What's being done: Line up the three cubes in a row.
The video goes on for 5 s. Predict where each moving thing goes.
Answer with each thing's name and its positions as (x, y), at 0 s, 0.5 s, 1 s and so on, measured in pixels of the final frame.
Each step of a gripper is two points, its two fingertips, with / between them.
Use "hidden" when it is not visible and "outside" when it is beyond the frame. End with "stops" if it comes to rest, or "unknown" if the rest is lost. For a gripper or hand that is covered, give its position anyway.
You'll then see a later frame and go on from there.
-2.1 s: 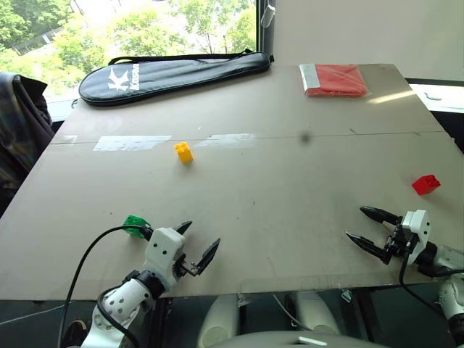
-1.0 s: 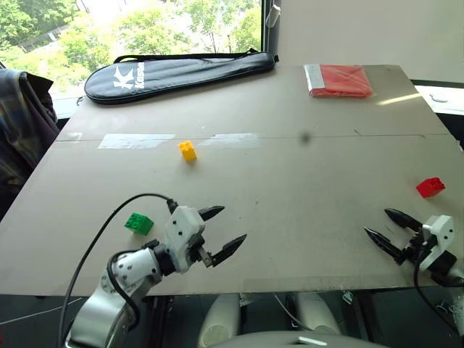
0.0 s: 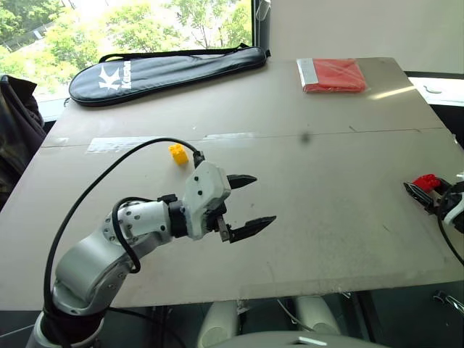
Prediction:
red toy cube: (426, 184) (400, 191) (363, 194) (337, 192) (329, 193) (324, 193) (320, 194) (318, 196) (316, 196) (319, 197) (321, 198)
left gripper: (257, 179)/(277, 216) (249, 186)/(268, 222) (249, 186)/(268, 223) (249, 187)/(266, 225) (248, 188)/(265, 225) (246, 190)/(263, 227) (244, 193)/(262, 229) (243, 193)/(260, 230) (237, 194)/(255, 229) (174, 210)/(207, 225) (121, 228)/(161, 232)
right gripper: (433, 178)/(404, 183) (407, 182)/(389, 186) (370, 187)/(347, 191) (346, 188)/(315, 192) (337, 190)/(306, 196) (330, 192)/(300, 201) (326, 196)/(298, 206) (324, 199)/(297, 210) (326, 203)/(302, 217) (330, 205)/(320, 236) (329, 206)/(327, 243)

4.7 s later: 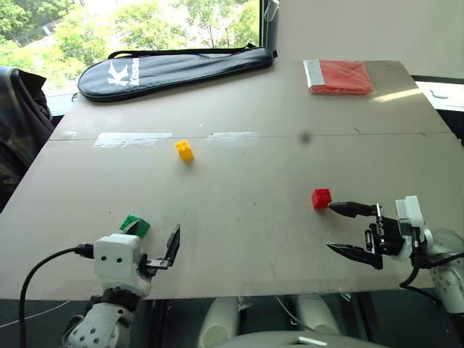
green toy cube: (134, 227) (134, 227) (134, 226) (165, 208) (225, 198) (262, 196) (276, 195) (285, 197) (287, 199) stops
left gripper: (138, 220)/(179, 224) (109, 233)/(149, 237) (120, 230)/(150, 228) (159, 210)/(179, 211) (222, 194)/(234, 207) (261, 189)/(268, 207) (274, 188)/(282, 205) (283, 190)/(290, 207) (284, 192)/(292, 209) stops
right gripper: (328, 205)/(326, 244) (330, 206)/(327, 243) (331, 206)/(327, 243) (333, 205)/(328, 242) (346, 203)/(338, 237) (357, 202)/(344, 234) stops

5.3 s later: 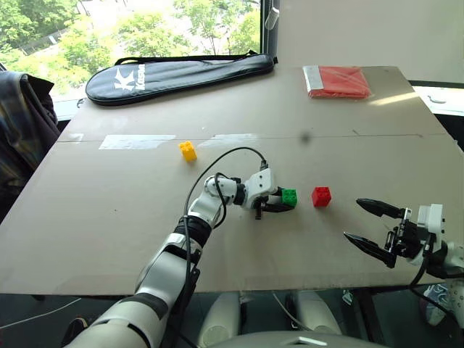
yellow toy cube: (187, 152) (187, 152) (185, 151) (183, 151) (187, 150) (189, 150) (191, 150) (203, 152) (231, 173) (248, 197) (246, 199)
left gripper: (287, 191)/(294, 208) (290, 186)/(295, 210) (281, 184)/(285, 210) (232, 168)/(242, 190) (179, 145)/(202, 154) (177, 145)/(203, 147) (181, 144)/(207, 144) (197, 150)/(211, 150) (227, 170)/(240, 178) (245, 189)/(253, 207) (243, 187)/(248, 211)
right gripper: (356, 201)/(343, 232) (356, 200)/(343, 233) (356, 201)/(343, 234) (351, 199)/(339, 232) (345, 192)/(334, 226) (345, 187)/(334, 221) (348, 185)/(335, 217) (353, 188)/(340, 220) (358, 192)/(345, 223) stops

